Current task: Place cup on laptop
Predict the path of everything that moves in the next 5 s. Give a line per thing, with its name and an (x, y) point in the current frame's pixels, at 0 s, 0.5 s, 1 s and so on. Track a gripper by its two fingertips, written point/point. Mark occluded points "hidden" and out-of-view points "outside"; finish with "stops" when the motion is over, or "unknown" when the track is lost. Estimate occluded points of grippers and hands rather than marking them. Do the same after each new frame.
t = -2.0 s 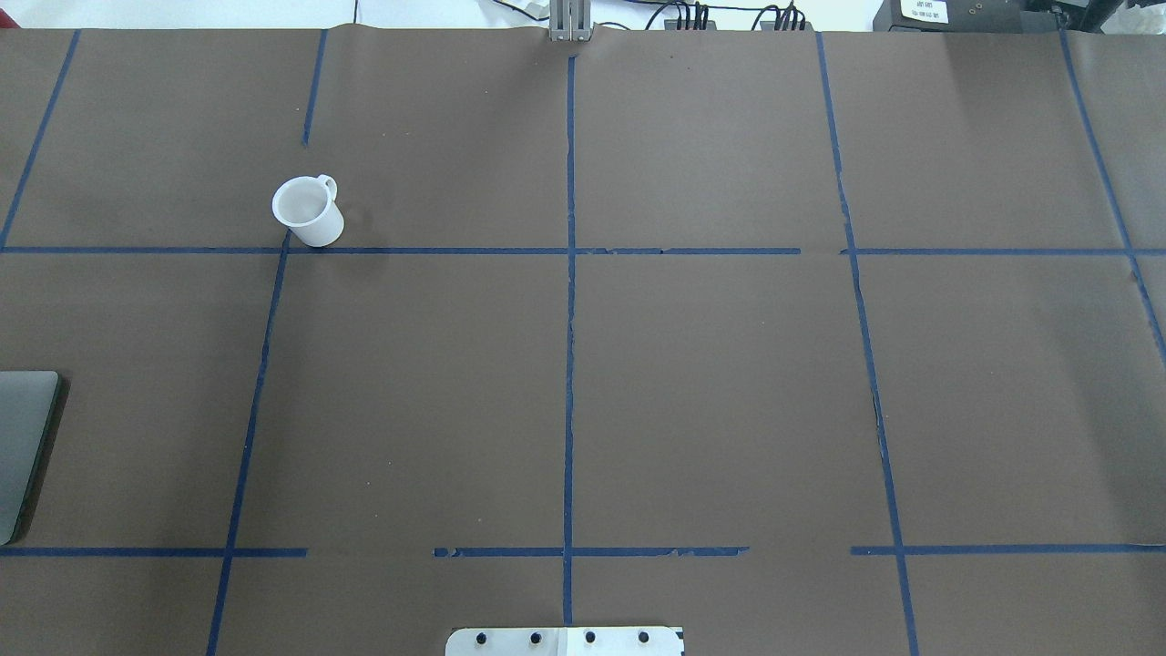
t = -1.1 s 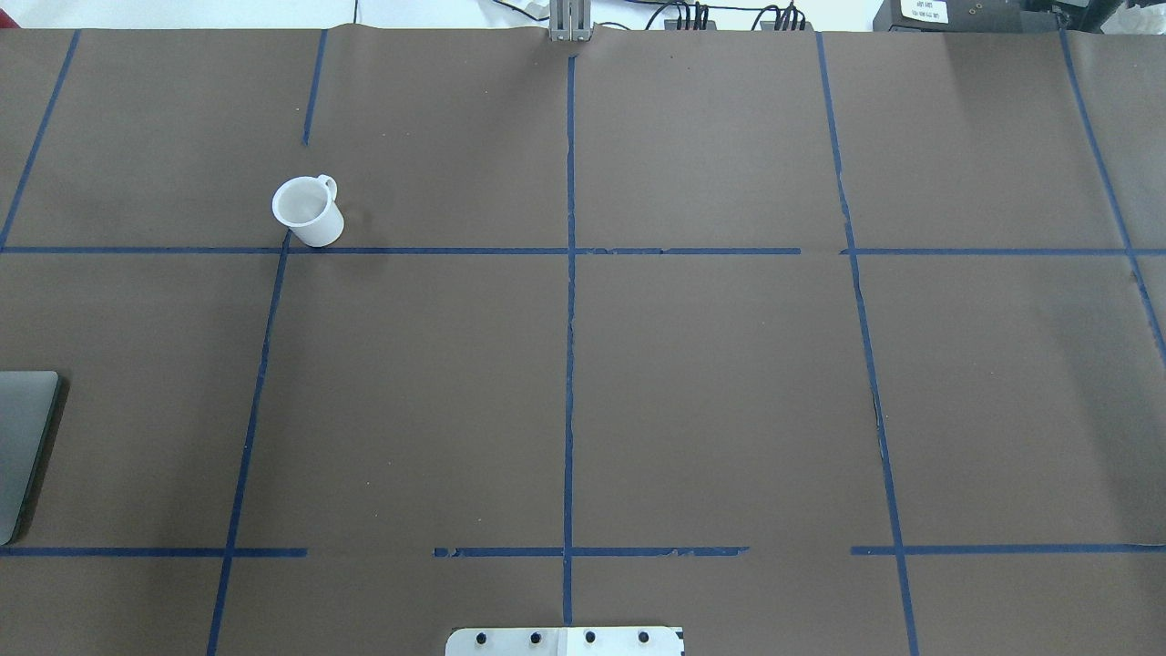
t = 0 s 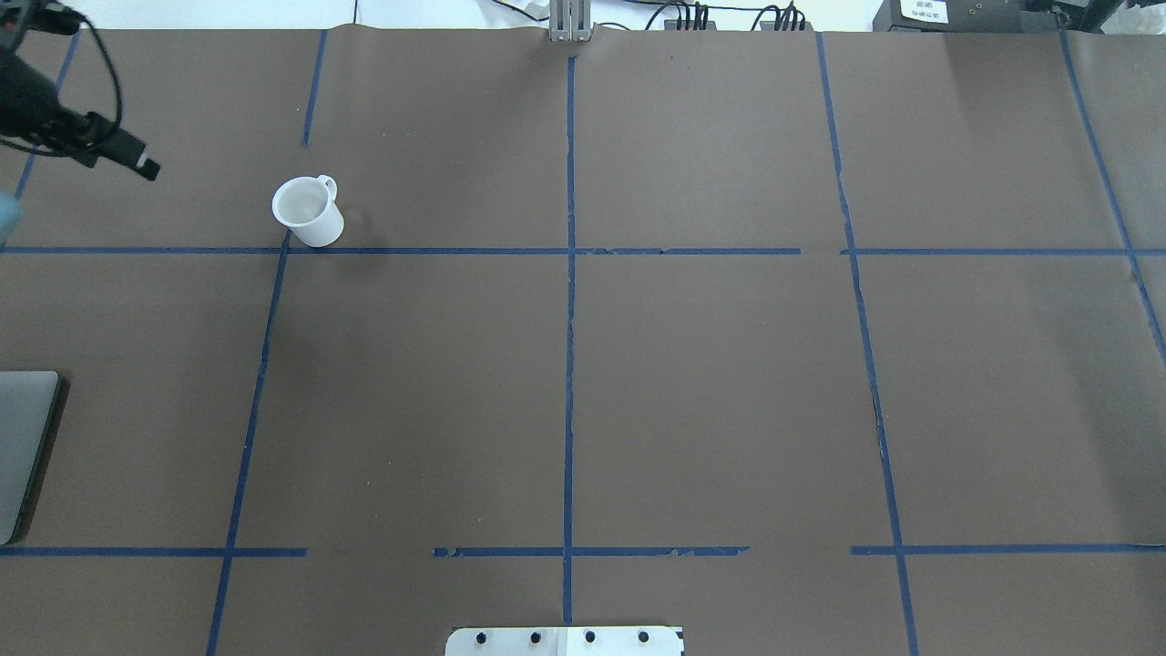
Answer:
black robot gripper: (149, 179)/(157, 168) (268, 176)/(277, 164) (349, 179)/(360, 168) (336, 186)/(347, 178) (323, 193)/(333, 188) outside outside outside outside outside outside

